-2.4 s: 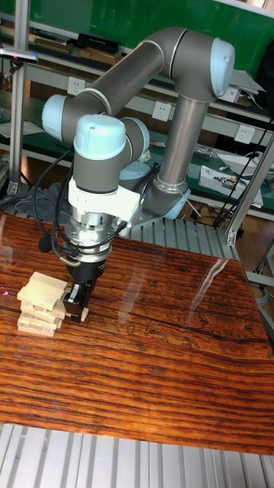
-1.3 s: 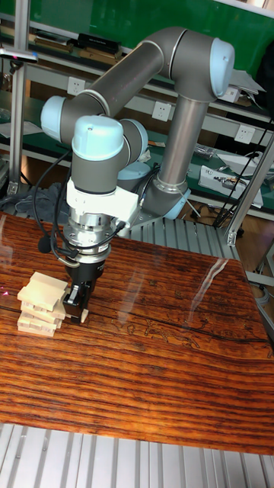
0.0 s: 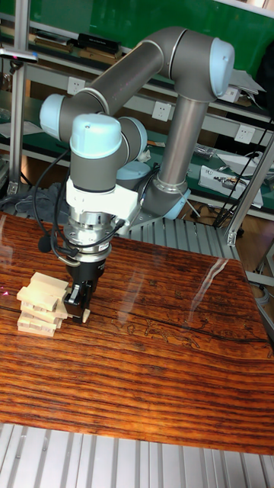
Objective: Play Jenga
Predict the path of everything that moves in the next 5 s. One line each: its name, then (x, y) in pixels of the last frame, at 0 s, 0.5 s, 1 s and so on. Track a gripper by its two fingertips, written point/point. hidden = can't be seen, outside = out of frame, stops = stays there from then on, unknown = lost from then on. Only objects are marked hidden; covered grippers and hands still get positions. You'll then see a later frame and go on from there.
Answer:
black two-finger gripper: (77, 322)/(81, 309) (77, 323)/(81, 310) (76, 324)/(81, 311) (76, 324)/(81, 310) (76, 325)/(81, 309) (76, 325)/(81, 309) (75, 325)/(81, 308) (75, 325)/(81, 307) (76, 322)/(83, 304) (78, 318)/(84, 300) (79, 316)/(85, 298)

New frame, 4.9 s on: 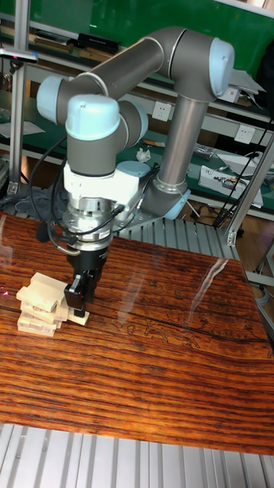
black two-finger gripper: (79, 316)/(85, 298) (78, 314)/(85, 296) (77, 312)/(84, 295) (77, 312)/(84, 295) (78, 313)/(85, 296) (77, 315)/(85, 298) (76, 319)/(83, 301) (76, 320)/(83, 303) (76, 323)/(83, 305) (75, 324)/(82, 306) (73, 324)/(81, 307)

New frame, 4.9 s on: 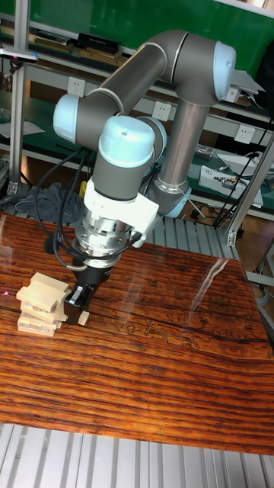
black two-finger gripper: (72, 323)/(80, 306) (77, 327)/(84, 310) (78, 330)/(86, 312) (80, 332)/(86, 314) (80, 332)/(87, 314) (80, 331)/(87, 313) (81, 329)/(87, 311) (80, 327)/(87, 309) (80, 325)/(86, 307) stops

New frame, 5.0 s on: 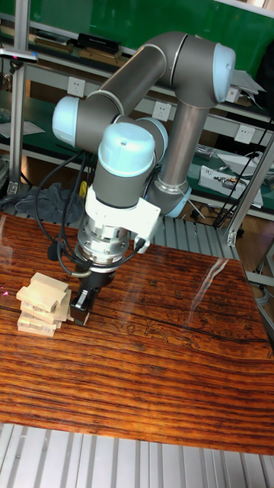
wooden Jenga block: (71, 313) (71, 313) (71, 314) (71, 315) (71, 316) (71, 316) (72, 317) (73, 317) (75, 318) (77, 319) (79, 320)
wooden Jenga block: (64, 305) (64, 305) (64, 305) (64, 305) (64, 306) (64, 306) (65, 306) (66, 306) (67, 306) (69, 306) (70, 306)
black two-finger gripper: (78, 324)/(85, 307) (78, 324)/(84, 309) (78, 325)/(83, 311) (78, 326)/(83, 312) (78, 327)/(83, 314) (78, 327)/(83, 314) (80, 327)/(85, 315) (82, 328)/(87, 316) (84, 329)/(89, 316) (87, 330)/(91, 317) (89, 331)/(93, 318)

